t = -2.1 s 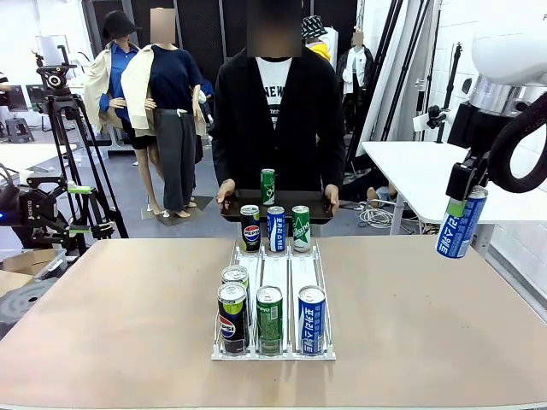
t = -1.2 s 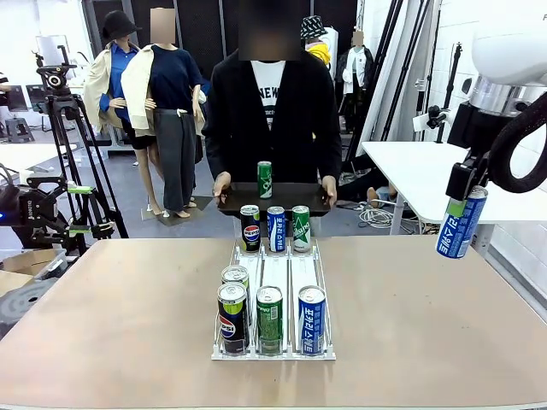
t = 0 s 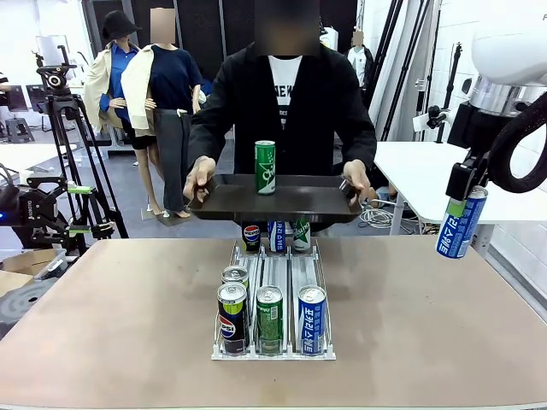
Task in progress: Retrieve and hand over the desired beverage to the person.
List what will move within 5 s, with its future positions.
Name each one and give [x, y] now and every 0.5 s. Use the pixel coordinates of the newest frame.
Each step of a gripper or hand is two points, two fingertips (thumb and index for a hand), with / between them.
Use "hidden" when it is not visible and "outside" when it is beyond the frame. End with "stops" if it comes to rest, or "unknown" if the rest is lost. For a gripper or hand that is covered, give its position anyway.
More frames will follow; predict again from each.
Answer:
blue Pocari Sweat can: [462, 222] [462, 222] [455, 203] [426, 177] [381, 158] [342, 161] [321, 170] [312, 183] [308, 197] stops
green soda can: [265, 167] [268, 190] [266, 194] [265, 196] [265, 196] [265, 197] [264, 197] [262, 196] [261, 191] stops
dark brown tray: [274, 198] [281, 226] [280, 231] [279, 233] [278, 234] [279, 235] [278, 236] [275, 234] [274, 231] stops
hand on the left: [188, 196]/[199, 200] [197, 212]/[195, 230] [196, 217]/[194, 235] [190, 220]/[193, 237] [184, 221]/[192, 237] [184, 223]/[192, 238] [183, 224]/[190, 240] [180, 222]/[188, 238] [179, 220]/[187, 235] stops
hand on the right: [361, 188]/[353, 202] [373, 214]/[366, 231] [373, 217]/[365, 235] [372, 220]/[365, 237] [373, 221]/[366, 239] [374, 222]/[367, 240] [374, 223]/[366, 241] [373, 221]/[364, 240] [373, 218]/[364, 237] stops
robot's right gripper: [468, 205]/[454, 214] [468, 205]/[454, 214] [466, 197]/[452, 206] [436, 155]/[423, 166] [386, 138]/[377, 150] [340, 143]/[333, 154] [318, 158]/[313, 168] [311, 169]/[310, 179] [306, 183]/[305, 192] [307, 185]/[305, 194] [307, 176]/[305, 187]

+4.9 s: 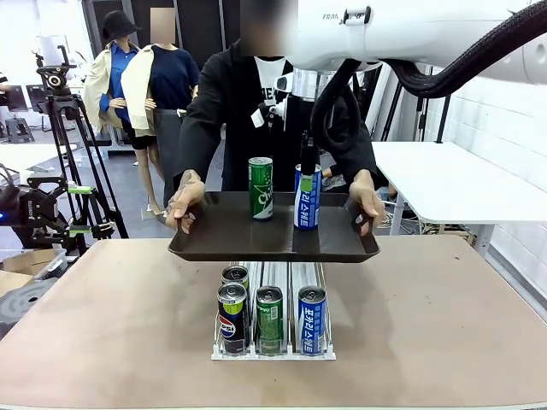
blue Pocari Sweat can: [307, 196] [309, 199] [309, 197] [308, 196] [307, 196] [307, 196] [313, 185] [345, 148] [387, 125] [405, 128] [416, 137]
green soda can: [261, 188] [262, 190] [262, 189] [262, 188] [262, 188] [262, 188] [269, 178] [305, 144] [358, 126] [386, 131] [407, 141]
dark brown tray: [274, 227] [275, 229] [275, 228] [275, 226] [274, 227] [274, 226] [283, 215] [325, 173] [383, 146] [408, 147] [423, 154]
hand on the left: [178, 216]/[186, 231] [180, 218]/[188, 233] [180, 217]/[188, 232] [180, 215]/[188, 231] [180, 215]/[188, 231] [181, 215]/[189, 231] [194, 204]/[199, 219] [252, 163]/[248, 180] [342, 142]/[339, 157] [389, 147]/[387, 159] [424, 157]/[420, 168]
hand on the right: [373, 214]/[364, 233] [373, 216]/[364, 235] [373, 215]/[364, 234] [372, 214]/[363, 233] [371, 214]/[362, 233] [371, 214]/[362, 232] [374, 201]/[367, 220] [395, 158]/[389, 174] [416, 129]/[411, 140] outside outside
robot's right gripper: [307, 180]/[305, 190] [315, 150]/[312, 165] [325, 137]/[321, 153] [324, 137]/[320, 154] [324, 137]/[320, 154] [325, 138]/[321, 153] [352, 134]/[344, 139] [419, 151]/[407, 145] [456, 184]/[453, 166] [459, 218]/[463, 195] [460, 233]/[468, 208]

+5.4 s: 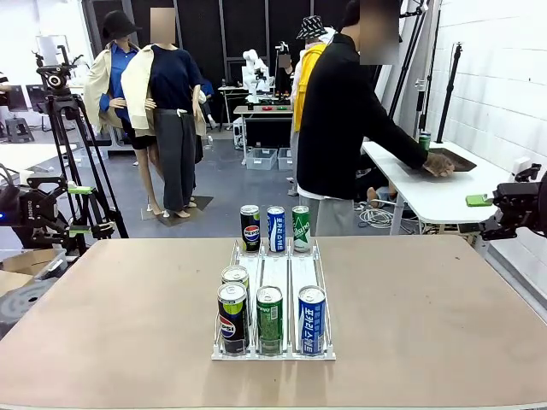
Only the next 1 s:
hand on the left: [452, 165]/[447, 174] [413, 179]/[409, 189] [374, 194]/[372, 204]

